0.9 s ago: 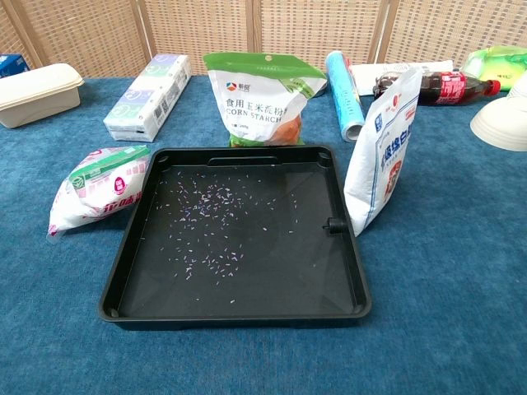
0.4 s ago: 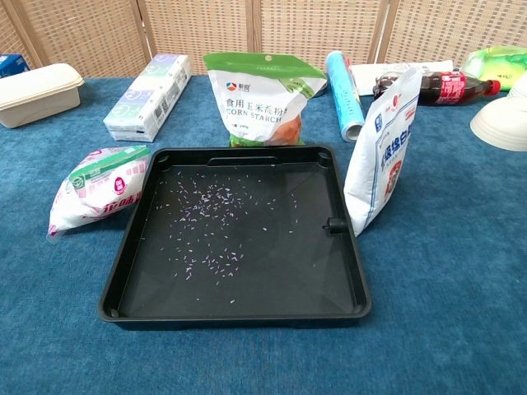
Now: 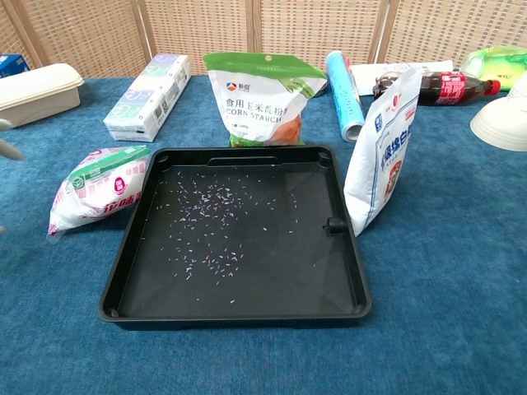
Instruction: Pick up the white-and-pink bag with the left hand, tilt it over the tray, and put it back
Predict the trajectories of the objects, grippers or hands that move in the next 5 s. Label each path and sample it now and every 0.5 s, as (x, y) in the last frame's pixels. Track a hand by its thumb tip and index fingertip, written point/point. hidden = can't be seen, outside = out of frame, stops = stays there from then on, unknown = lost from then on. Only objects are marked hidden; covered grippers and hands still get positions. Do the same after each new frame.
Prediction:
white-and-pink bag: (100, 187) (100, 187) (100, 187) (96, 199) (84, 178) (78, 161) (90, 180) (88, 159) (112, 142) (133, 135) (122, 131)
left five-fingered robot hand: (3, 230)/(22, 157) (45, 248)/(68, 163) (77, 242)/(83, 159) (84, 233)/(88, 173) (74, 209)/(80, 151) (59, 188)/(83, 132) (51, 192)/(106, 155) (56, 162)/(103, 139) (82, 132)/(117, 113) (102, 125)/(132, 102) (101, 138)/(129, 107)

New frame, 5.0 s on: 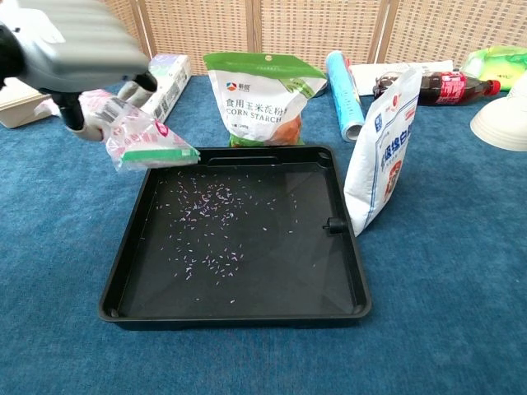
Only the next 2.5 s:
white-and-pink bag: (124, 130) (103, 138) (81, 163) (105, 173) (100, 194) (94, 205)
left five-fingered robot hand: (102, 137)/(131, 107) (83, 160)/(99, 113) (65, 188)/(76, 138) (83, 195)/(107, 137) (58, 197)/(95, 117) (0, 160)/(18, 86)

